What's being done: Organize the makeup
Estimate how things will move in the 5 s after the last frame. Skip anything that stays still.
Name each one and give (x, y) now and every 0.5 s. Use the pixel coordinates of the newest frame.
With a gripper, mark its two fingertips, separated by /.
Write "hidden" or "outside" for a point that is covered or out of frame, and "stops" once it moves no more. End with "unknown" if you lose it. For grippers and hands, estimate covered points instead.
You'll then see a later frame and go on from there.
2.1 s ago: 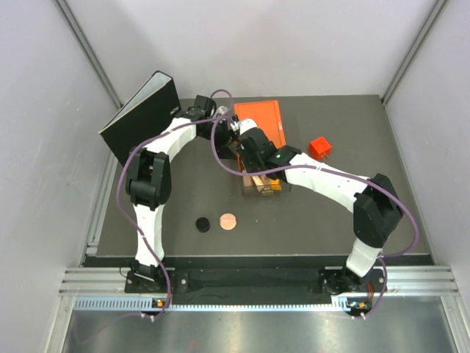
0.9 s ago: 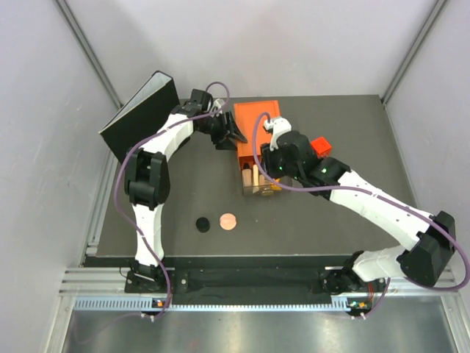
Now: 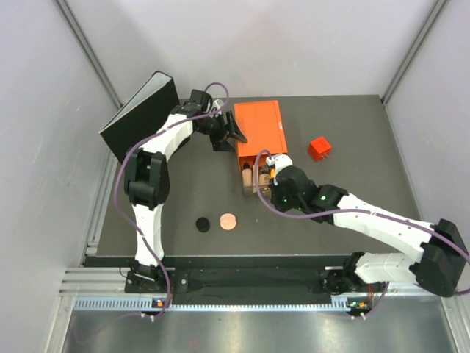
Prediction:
black ring binder: (145, 121) (145, 121) (145, 121) (145, 121) (145, 121) (145, 121) (142, 122) (134, 131) (142, 146) stops
clear drawer with gold handle: (265, 170) (264, 163) (261, 147) (258, 138) stops
robot's left gripper: (235, 149)/(246, 140) (234, 149)/(246, 140) (234, 149)/(245, 141) (231, 147)/(243, 139) (231, 147)/(243, 139) (230, 146)/(243, 138) (211, 131)/(221, 122) (209, 125)/(218, 118) (203, 136)/(212, 130) (212, 140)/(212, 140) (232, 141)/(232, 141)
robot's right gripper: (272, 200)/(272, 200) (271, 186)/(271, 186) (265, 164)/(265, 164) (263, 159)/(263, 159) (269, 168)/(270, 168) (272, 127)/(284, 126) (281, 111)/(294, 112) (280, 110)/(294, 114) (277, 109)/(290, 114) (271, 108)/(283, 114) (267, 111)/(278, 116)

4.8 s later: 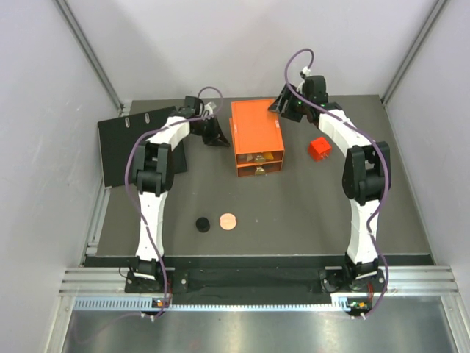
robot's left gripper: (229, 144)/(229, 144) (233, 136)/(233, 136) (233, 136)/(233, 136) (232, 135)/(232, 135) (229, 133)/(229, 133) (221, 116)/(222, 115) (219, 123)/(228, 116) (231, 135)/(242, 131) (226, 128)/(234, 125) (240, 119)/(240, 119) (242, 134)/(242, 134)
robot's right gripper: (269, 110)/(280, 115) (265, 112)/(276, 116) (264, 112)/(276, 116) (260, 113)/(272, 116) (260, 114)/(273, 117) (272, 110)/(287, 112) (268, 134)/(285, 131) (272, 161)/(289, 157) (265, 177)/(281, 173) (259, 178)/(274, 175) (251, 182)/(266, 179)

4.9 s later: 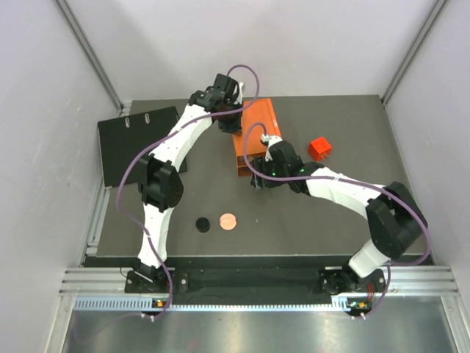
clear drawer with gold handle: (258, 151) (258, 151) (258, 151) (258, 151) (258, 151) (258, 151) (258, 151) (258, 151) (259, 157) (261, 170) (262, 178)
robot's right gripper: (252, 183)/(267, 179) (254, 176)/(269, 173) (254, 176)/(269, 173) (256, 175)/(266, 173) (262, 175)/(263, 175) (252, 175)/(266, 172) (252, 172)/(264, 170) (256, 172)/(264, 171) (257, 177)/(265, 175) (260, 190)/(268, 188) (261, 200)/(270, 197)

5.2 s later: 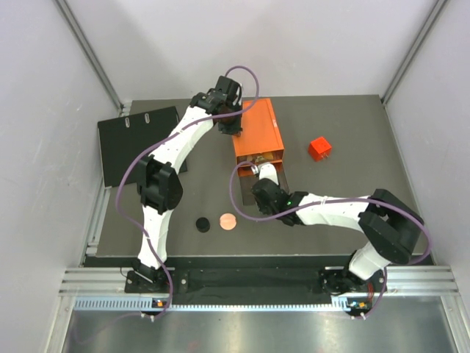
round peach makeup puff: (228, 221) (228, 221) (228, 221) (227, 221) (226, 216) (225, 209) hidden hidden hidden hidden (265, 185)
robot's right gripper: (261, 203)/(271, 199) (242, 204)/(256, 195) (223, 219)/(232, 209) (223, 225)/(228, 218) (225, 219)/(226, 219) (222, 195)/(223, 195) (243, 184)/(243, 184) (242, 189)/(260, 178) (221, 202)/(236, 186) (202, 227)/(212, 209) (192, 230)/(202, 212)

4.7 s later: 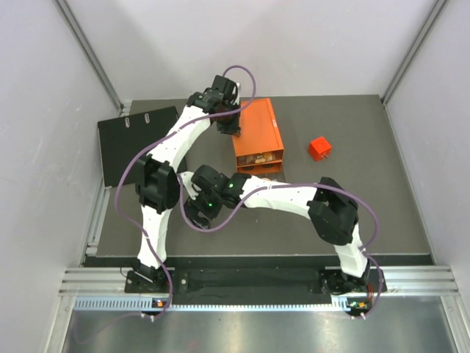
round peach makeup puff: (265, 185) (265, 185) (265, 185) (265, 185) (265, 185) (265, 185) hidden hidden hidden (263, 175) (263, 175)
small round black jar: (203, 224) hidden hidden hidden hidden hidden hidden hidden hidden (253, 193) (253, 193)
robot's right gripper: (196, 228)/(206, 209) (197, 235)/(207, 218) (202, 228)/(206, 223) (211, 229)/(217, 221) (222, 226)/(228, 219) (232, 217)/(239, 209) (249, 187)/(258, 181) (252, 192)/(261, 187) (248, 188)/(262, 180) (265, 186)/(265, 185) (263, 206)/(263, 206)

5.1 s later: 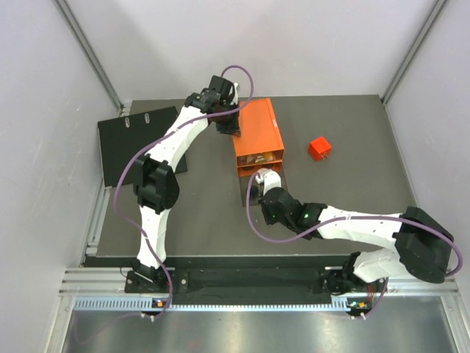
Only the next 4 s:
clear drawer with gold handle: (263, 182) (263, 182) (261, 165) (258, 154) stops
robot's left gripper: (239, 137)/(239, 137) (239, 138)/(239, 138) (239, 138)/(239, 138) (239, 138)/(239, 138) (239, 138)/(239, 138) (239, 136)/(239, 136) (238, 132)/(238, 132) (206, 110)/(222, 108) (192, 120)/(214, 117)
robot's right gripper: (263, 209)/(263, 209) (266, 208)/(266, 208) (257, 191)/(258, 191) (255, 175)/(255, 175) (254, 173)/(254, 172) (252, 172)/(260, 168) (249, 167)/(272, 156) (257, 144)/(285, 134) (266, 120)/(291, 116)

